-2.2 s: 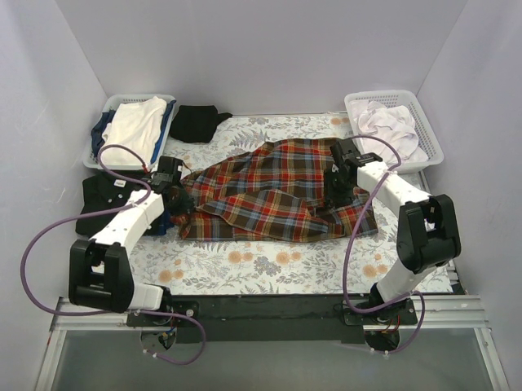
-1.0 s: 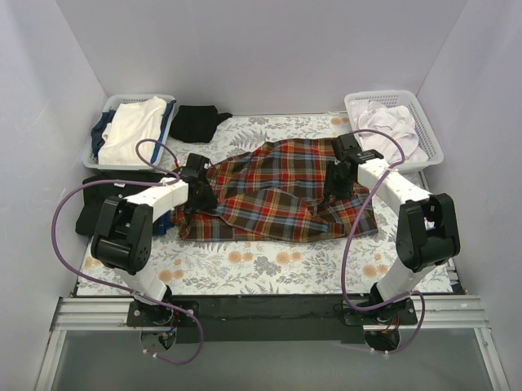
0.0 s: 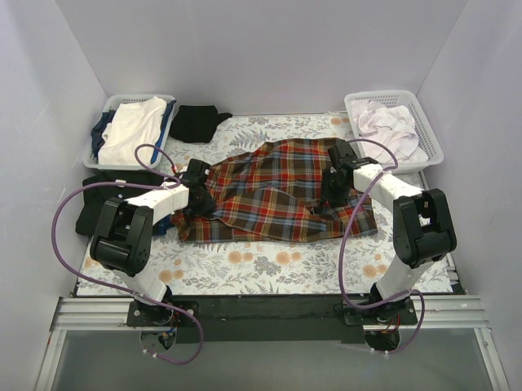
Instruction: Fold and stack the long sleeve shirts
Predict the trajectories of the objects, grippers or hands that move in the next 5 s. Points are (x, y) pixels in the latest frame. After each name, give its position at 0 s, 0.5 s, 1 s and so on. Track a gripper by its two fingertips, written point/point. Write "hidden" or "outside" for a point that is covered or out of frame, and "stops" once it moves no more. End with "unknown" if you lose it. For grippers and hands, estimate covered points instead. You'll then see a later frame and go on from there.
plaid long sleeve shirt: (277, 195) (277, 196) (277, 197) (277, 197) (277, 198) (277, 198) (280, 204) (290, 218) stops
robot's left gripper: (208, 212)/(210, 211) (208, 212)/(210, 211) (208, 212)/(210, 211) (208, 212)/(210, 211) (205, 214)/(213, 209) (202, 206)/(216, 198) (204, 190)/(221, 181) (226, 169)/(243, 164) (252, 186)/(264, 187) (256, 191)/(258, 191) (229, 179)/(242, 178)
robot's right gripper: (321, 204)/(331, 206) (317, 209)/(325, 210) (329, 214)/(329, 214) (342, 199)/(342, 199) (338, 194)/(350, 195) (316, 199)/(327, 199) (317, 231)/(325, 231) (340, 249)/(349, 248) (321, 188)/(330, 188) (303, 174)/(311, 174) (314, 218)/(322, 217)

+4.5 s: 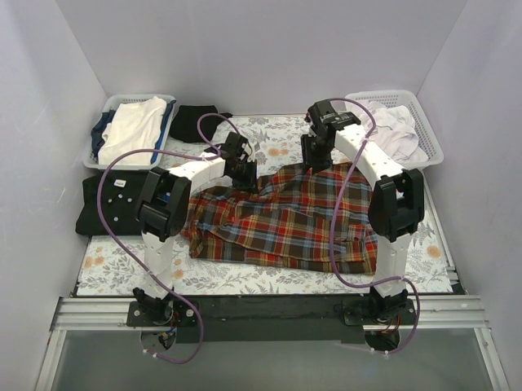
plaid long sleeve shirt: (291, 220) (289, 222) (288, 224) (289, 228) (288, 226) (286, 222) (282, 217) (280, 217) (280, 218) (279, 219) (278, 224)
robot's left gripper: (258, 194)/(259, 194) (239, 174)/(241, 174) (223, 173)/(245, 169) (240, 190)/(259, 187) (249, 204)/(250, 203) (240, 163)/(242, 163) (220, 168)/(234, 165) (200, 169)/(226, 161) (195, 228)/(219, 218) (194, 240)/(217, 228) (193, 254)/(216, 241)
robot's right gripper: (304, 173)/(312, 173) (313, 214)/(321, 214) (321, 226)/(328, 226) (324, 230)/(331, 229) (324, 230)/(331, 229) (325, 229)/(331, 229) (326, 194)/(338, 194) (307, 192)/(319, 192) (307, 205)/(319, 204) (323, 211)/(335, 209) (315, 235)/(326, 234)

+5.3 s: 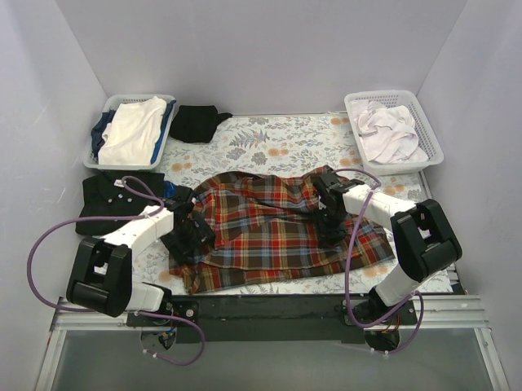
plaid long sleeve shirt: (277, 230) (278, 232) (278, 232) (278, 232) (278, 232) (275, 231) (269, 226) stops
robot's left gripper: (191, 262)/(212, 246) (201, 175)/(223, 165) (217, 168)/(236, 170) (233, 169)/(248, 176) (241, 175)/(244, 177) (233, 173)/(234, 173) (227, 149)/(229, 149) (204, 142)/(205, 141) (192, 143)/(214, 138) (207, 164)/(230, 161) (206, 173)/(230, 169)
robot's right gripper: (321, 246)/(330, 245) (318, 212)/(329, 211) (314, 194)/(325, 193) (317, 193)/(328, 192) (319, 193)/(330, 192) (320, 196)/(330, 195) (311, 191)/(320, 191) (329, 211)/(337, 212) (323, 179)/(335, 180) (289, 162)/(300, 161) (284, 171)/(289, 170)

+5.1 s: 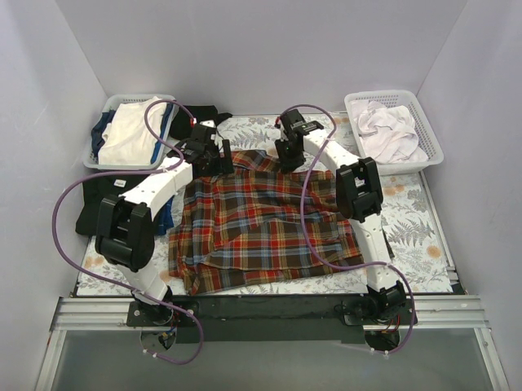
plaid long sleeve shirt: (268, 222) (268, 222) (268, 220) (275, 231) (277, 234) (279, 236) (279, 236) (275, 229) (266, 212) (265, 212) (273, 225)
robot's left gripper: (206, 173)/(230, 169) (199, 177)/(224, 173) (182, 171)/(207, 162) (179, 165)/(204, 153) (186, 172)/(211, 162) (199, 201)/(221, 197) (200, 213)/(213, 211) (189, 201)/(201, 197) (174, 183)/(196, 174) (176, 174)/(198, 164) (187, 195)/(209, 186)
robot's right gripper: (284, 171)/(289, 170) (283, 148)/(283, 148) (283, 134)/(283, 134) (307, 217)/(307, 217) (329, 267)/(329, 267) (332, 229)/(348, 227) (323, 209)/(335, 209) (305, 188)/(316, 188) (311, 184)/(322, 184) (320, 230)/(330, 230) (330, 194)/(346, 195)

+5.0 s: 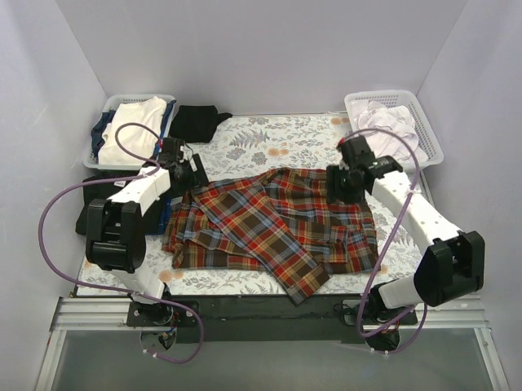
plaid long sleeve shirt: (273, 226) (273, 226) (273, 226) (275, 221) (276, 217) stops
robot's left gripper: (185, 194)/(208, 185) (189, 210)/(211, 202) (188, 209)/(211, 201) (187, 210)/(209, 202) (187, 208)/(210, 199) (192, 204)/(209, 196) (184, 202)/(206, 191) (191, 196)/(206, 188) (198, 196)/(203, 193) (197, 185)/(198, 184) (185, 171)/(186, 170)
robot's right gripper: (329, 202)/(345, 202) (335, 188)/(349, 189) (333, 179)/(341, 180) (340, 157)/(340, 157) (342, 155)/(342, 155) (340, 156)/(340, 156) (340, 157)/(340, 157) stops

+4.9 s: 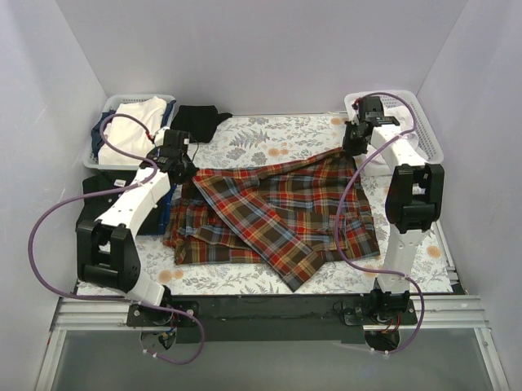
plaid long sleeve shirt: (275, 214) (274, 220) (274, 225) (273, 229) (273, 229) (273, 228) (276, 224) (274, 227) (275, 224) (275, 218) (274, 211)
robot's left gripper: (189, 174)/(190, 173) (177, 171)/(178, 170) (176, 196)/(177, 195) (179, 221)/(180, 220) (181, 223)/(183, 222) (182, 222)/(184, 221) (186, 210)/(188, 208) (181, 210)/(194, 202) (191, 195)/(192, 195) (190, 188)/(191, 188) (181, 166)/(183, 165)
robot's right gripper: (343, 155)/(343, 155) (344, 154)/(344, 154) (345, 182)/(345, 182) (341, 221)/(344, 222) (341, 223)/(346, 224) (354, 211)/(354, 211) (355, 201)/(355, 201) (355, 209)/(355, 209) (350, 178)/(350, 178) (343, 166)/(343, 166) (339, 145)/(339, 145)

